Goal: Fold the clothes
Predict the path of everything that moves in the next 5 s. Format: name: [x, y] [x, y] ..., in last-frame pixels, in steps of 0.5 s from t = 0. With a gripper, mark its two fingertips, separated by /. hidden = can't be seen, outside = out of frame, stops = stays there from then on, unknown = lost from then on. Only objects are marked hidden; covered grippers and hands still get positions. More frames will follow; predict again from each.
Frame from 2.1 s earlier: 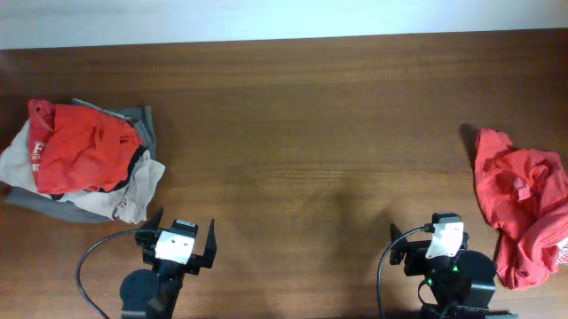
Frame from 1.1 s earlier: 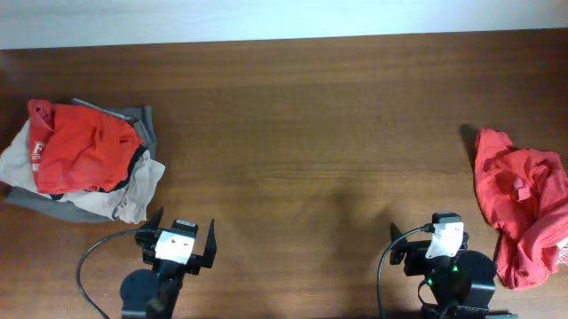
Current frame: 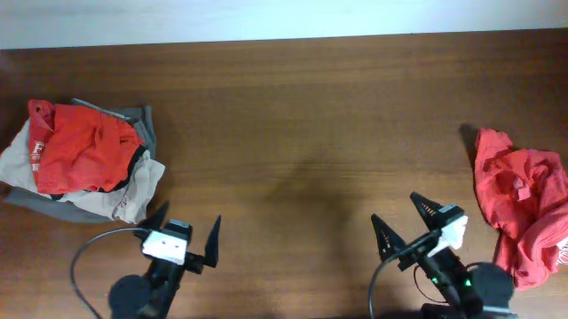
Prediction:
red soccer T-shirt: [524, 206] [524, 206] [524, 206] [523, 206] [522, 205] [521, 205] [499, 194] [426, 175] [369, 169] [353, 179] [371, 189]
robot's left gripper: [168, 201]/[216, 215] [152, 159]/[204, 167] [172, 152]/[219, 158] [173, 155]/[220, 161] [174, 158]/[220, 164] [174, 160]/[220, 166] [174, 160]/[220, 166] [174, 162]/[220, 168] [228, 140]/[265, 163] [287, 133]/[316, 175] [329, 172]/[329, 172]
robot's right gripper: [376, 216]/[413, 195] [403, 181]/[442, 183] [466, 182]/[505, 216] [542, 219]/[555, 266] [550, 215]/[561, 245] [544, 217]/[544, 218] [510, 152]/[510, 152] [391, 134]/[391, 134] [396, 101]/[396, 100] [395, 120]/[395, 120] [422, 133]/[422, 133]

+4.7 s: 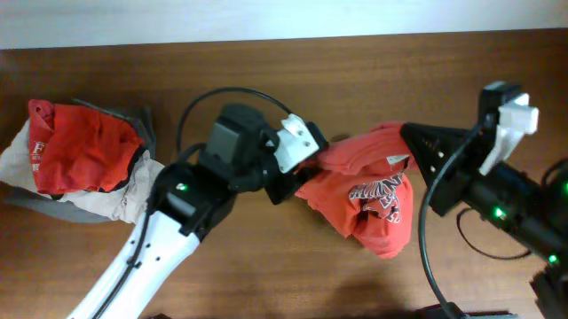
red soccer T-shirt: [364, 184] [375, 192] [375, 213] [370, 206] [342, 191] [309, 173] [275, 154] [280, 146] [277, 143] stops
robot's left gripper: [306, 146]/[319, 168] [326, 168]/[326, 168] [387, 184]/[387, 184] [353, 126]/[353, 126] [316, 89]/[316, 89] [285, 66]/[285, 66] [261, 40]/[261, 40] [250, 31]/[250, 31] [235, 23]/[235, 23] [230, 24]/[230, 24] [229, 24]/[229, 24]
robot's right gripper: [405, 129]/[405, 129] [458, 129]/[458, 129] [550, 131]/[550, 131] [462, 135]/[483, 144] [378, 155]/[398, 161] [319, 188]/[336, 172] [279, 199]/[300, 174] [265, 174]/[292, 158] [292, 158]/[300, 155] [256, 170]/[281, 154] [244, 173]/[262, 162]

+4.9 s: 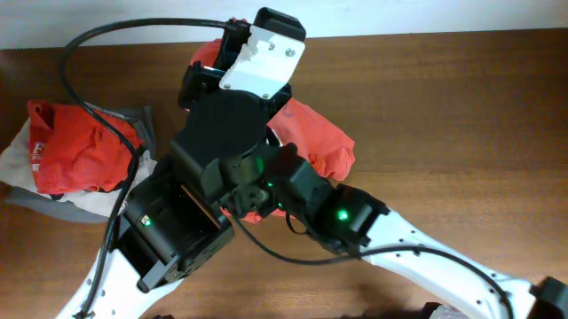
red soccer T-shirt: [273, 142] [272, 142] [314, 150] [378, 162] [402, 178] [348, 165] [325, 140] [319, 155] [318, 159] stops
robot's left gripper: [229, 24]/[229, 24] [223, 26]/[223, 26] [221, 26]/[221, 26] [256, 56]/[256, 56] [318, 113]/[318, 113] [245, 43]/[245, 43] [228, 17]/[238, 20] [167, 11]/[228, 28] [190, 92]/[228, 110] [248, 176]/[256, 181] [249, 227]/[265, 233]
robot's right gripper: [240, 177]/[261, 163] [272, 151]/[272, 151] [331, 143]/[331, 143] [484, 132]/[484, 132] outside [521, 78]/[521, 78] [456, 28]/[482, 30] [460, 54]/[517, 60] [425, 129]/[463, 131] [369, 192]/[381, 192] [362, 214]/[395, 215]

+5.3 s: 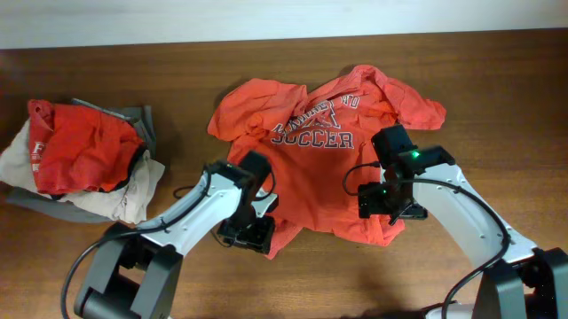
red soccer T-shirt: [318, 159] [317, 160] [320, 159] [328, 155] [335, 156] [341, 157] [341, 157] [341, 158] [338, 163] [333, 167] [330, 168]
robot's left gripper: [248, 247]/[267, 252] [257, 251]/[257, 251] [249, 256]/[249, 256] [250, 264]/[250, 264] [255, 260]/[269, 265] [252, 184]/[271, 189] [248, 150]/[261, 155] [259, 155]/[259, 155] [249, 165]/[249, 165] [220, 184]/[220, 184] [223, 166]/[226, 167]
robot's right gripper: [365, 213]/[402, 213] [364, 218]/[386, 219] [408, 192]/[408, 192] [438, 154]/[439, 155] [459, 151]/[477, 156] [422, 161]/[455, 176] [361, 204]/[380, 208] [345, 221]/[351, 221] [369, 246]/[370, 246] [427, 218]/[428, 218] [401, 186]/[402, 186]

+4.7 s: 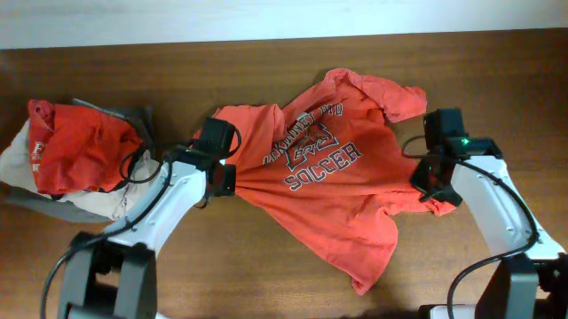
red soccer T-shirt: [330, 168] [330, 168] [335, 171] [337, 172] [337, 172] [338, 172] [340, 175] [351, 181] [353, 182] [353, 182] [349, 180]
robot's left gripper: [213, 185]/[213, 185] [235, 148]/[240, 150] [241, 161]/[242, 161] [238, 179]/[238, 179] [240, 186]/[240, 186] [235, 170]/[249, 174] [240, 172]/[245, 175] [237, 175]/[249, 180] [252, 121]/[270, 130] [285, 129]/[298, 141] [286, 141]/[291, 146]
robot's right gripper: [435, 191]/[436, 192] [371, 202]/[374, 202] [364, 249]/[365, 250] [400, 246]/[400, 246] [432, 193]/[433, 194] [367, 213]/[371, 214] [374, 240]/[376, 241] [434, 241]/[435, 241] [421, 187]/[427, 190] [379, 193]/[388, 196] [376, 207]/[383, 210]

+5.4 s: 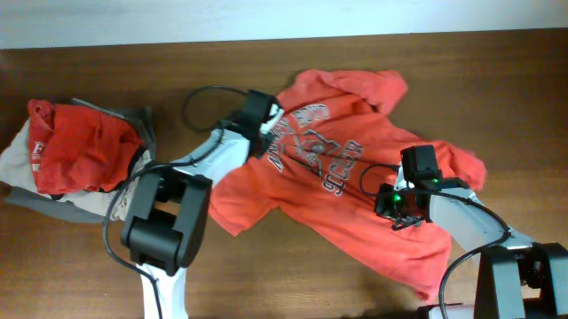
red soccer T-shirt: [344, 178] [321, 175] [302, 174] [304, 176] [312, 179] [312, 179] [312, 179] [312, 179] [311, 178] stops
robot's left gripper: [250, 133]/[251, 134] [210, 148]/[211, 149] [190, 138]/[206, 139] [236, 116]/[241, 118] [237, 124]/[242, 126] [235, 114]/[249, 120] [245, 91]/[255, 96] [260, 83]/[274, 91] [264, 85]/[278, 95] [252, 66]/[252, 66] [172, 60]/[186, 62]
robot's right gripper: [378, 209]/[386, 212] [379, 209]/[390, 213] [389, 160]/[407, 164] [391, 169]/[394, 170] [444, 179]/[449, 181] [437, 146]/[443, 149] [397, 147]/[403, 148] [359, 168]/[364, 168] [340, 184]/[346, 183] [344, 189]/[350, 189] [346, 194]/[352, 194]

